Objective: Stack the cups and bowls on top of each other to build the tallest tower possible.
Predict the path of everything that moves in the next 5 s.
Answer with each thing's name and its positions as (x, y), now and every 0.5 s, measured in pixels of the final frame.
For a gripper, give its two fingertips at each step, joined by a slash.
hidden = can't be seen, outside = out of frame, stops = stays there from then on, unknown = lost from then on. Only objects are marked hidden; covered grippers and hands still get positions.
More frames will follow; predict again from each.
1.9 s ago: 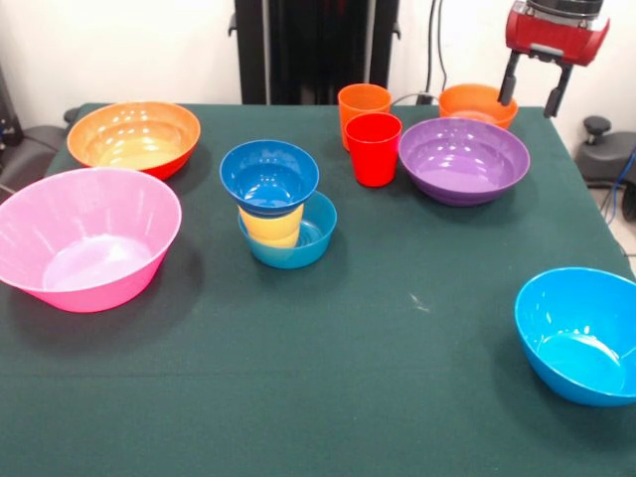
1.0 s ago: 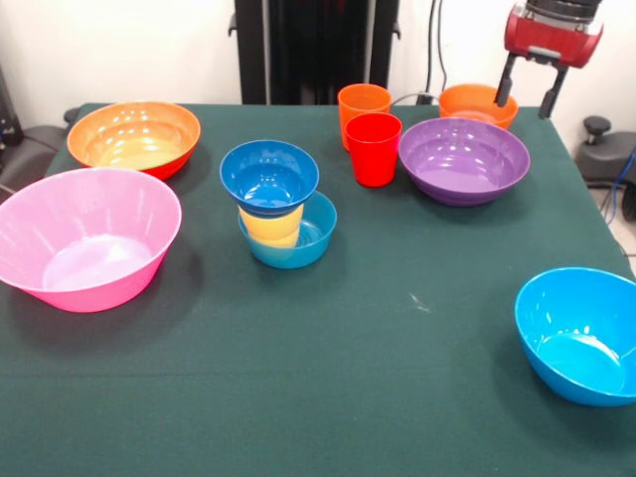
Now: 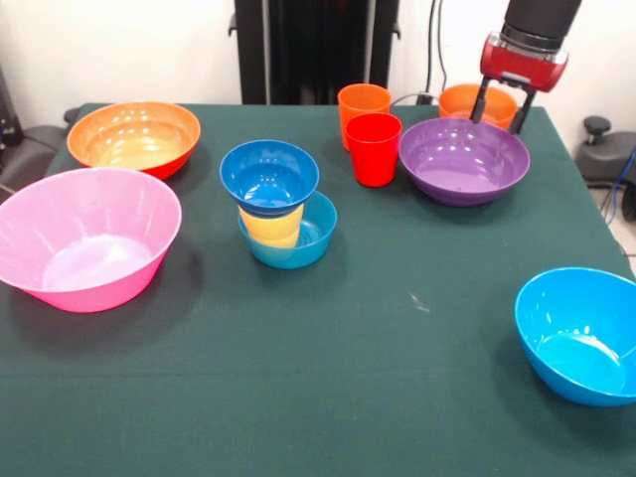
small orange bowl: (478, 109) (478, 109) (478, 109) (478, 109) (478, 109) (478, 109) (479, 109) (478, 109) (472, 99) (491, 58) (504, 2)
gripper: (511, 133)/(482, 124) (503, 130)/(475, 121) (501, 127)/(473, 117) (507, 124)/(480, 115) (522, 117)/(495, 110) (528, 113)/(501, 106) (527, 116)/(502, 110) (509, 117)/(489, 113) (498, 118)/(497, 118) (529, 96)/(529, 96) (543, 18)/(543, 18)

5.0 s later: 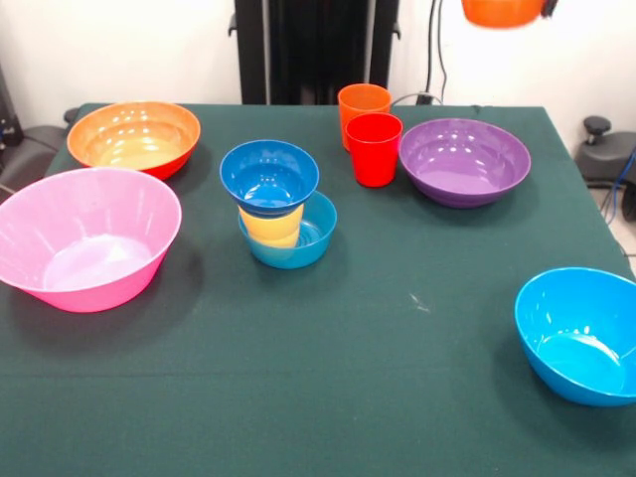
small orange bowl: (504, 2) (480, 0) (420, 43) (361, 70) (351, 96) (346, 116) (339, 131) (335, 134) (341, 136) (334, 136) (310, 133)
gripper: (543, 13)/(543, 13) (524, 10)/(524, 10) (455, 71)/(455, 71) (399, 96)/(399, 96) (392, 121)/(392, 121) (394, 146)/(394, 146) (383, 155)/(383, 155) (381, 157)/(381, 157) (388, 159)/(388, 159) (380, 160)/(380, 160) (354, 156)/(354, 156)

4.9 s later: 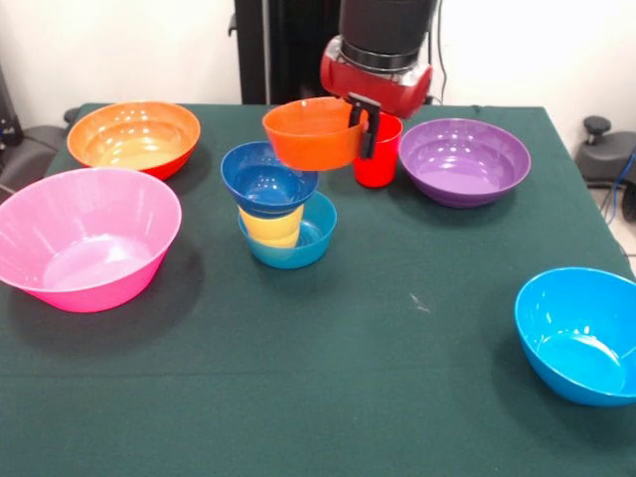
small orange bowl: (315, 133) (290, 131) (283, 133) (280, 133) (276, 133) (271, 134) (264, 130) (263, 126) (263, 128) (266, 131) (269, 134)
gripper: (362, 158)/(362, 158) (336, 156)/(336, 156) (329, 158)/(329, 158) (329, 164)/(329, 164) (315, 162)/(315, 162) (313, 161)/(313, 161) (310, 156)/(310, 156) (307, 150)/(307, 150) (309, 152)/(309, 152) (310, 158)/(310, 158) (312, 163)/(312, 163)

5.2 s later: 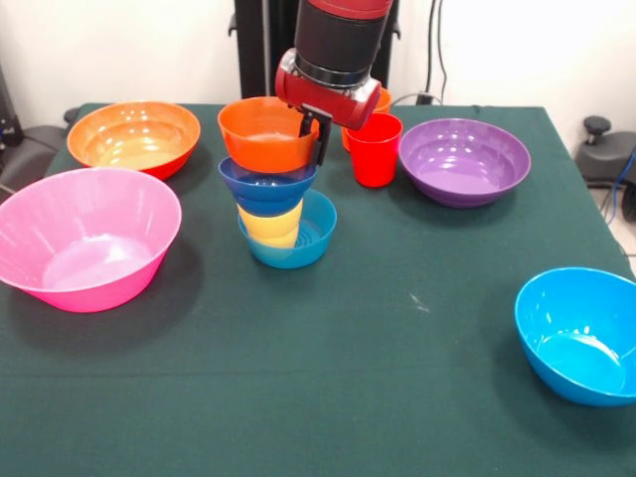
small orange bowl: (268, 134) (268, 134) (269, 135) (271, 139) (271, 142) (270, 145) stops
gripper: (311, 164)/(311, 164) (311, 164)/(311, 164) (311, 165)/(311, 165) (311, 170)/(311, 170) (314, 171)/(314, 171) (314, 172)/(314, 172) (329, 180)/(297, 167) (329, 182)/(296, 168) (330, 182)/(296, 169) (317, 180)/(312, 178) (315, 181)/(315, 181)

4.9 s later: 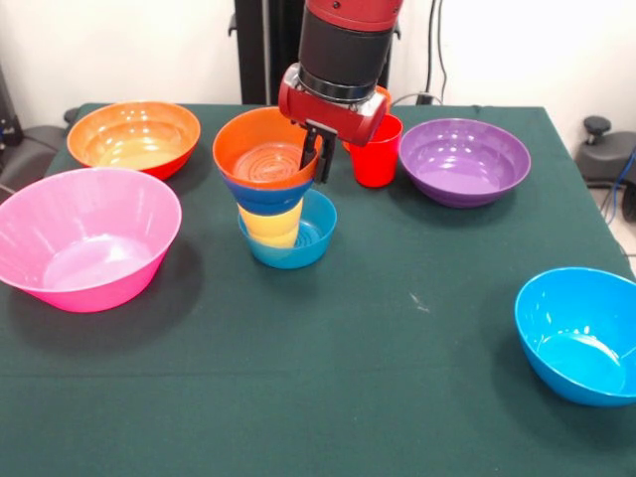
gripper: (315, 181)/(315, 181) (315, 180)/(315, 180) (316, 169)/(316, 169) (316, 167)/(316, 167) (317, 169)/(317, 169) (313, 178)/(313, 178) (314, 183)/(314, 183) (314, 185)/(314, 185) stops

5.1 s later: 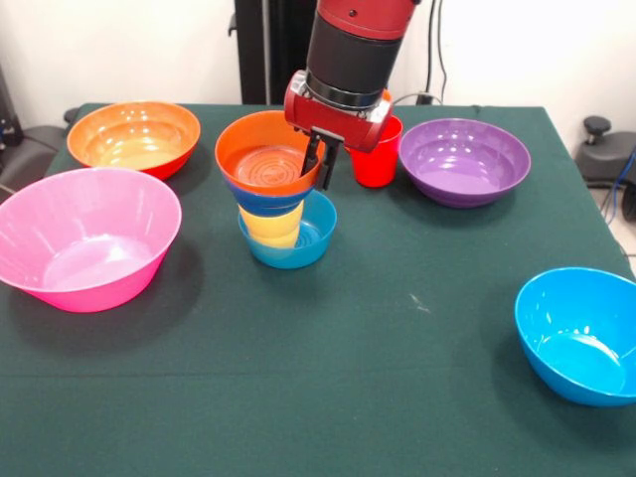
gripper: (316, 188)/(316, 188) (316, 188)/(316, 188) (316, 188)/(316, 188) (316, 188)/(316, 188) (316, 188)/(316, 188) (316, 188)/(316, 188) (322, 195)/(322, 195) (319, 194)/(319, 194) (330, 202)/(296, 191) (319, 204)/(284, 191) (327, 204)/(292, 191)

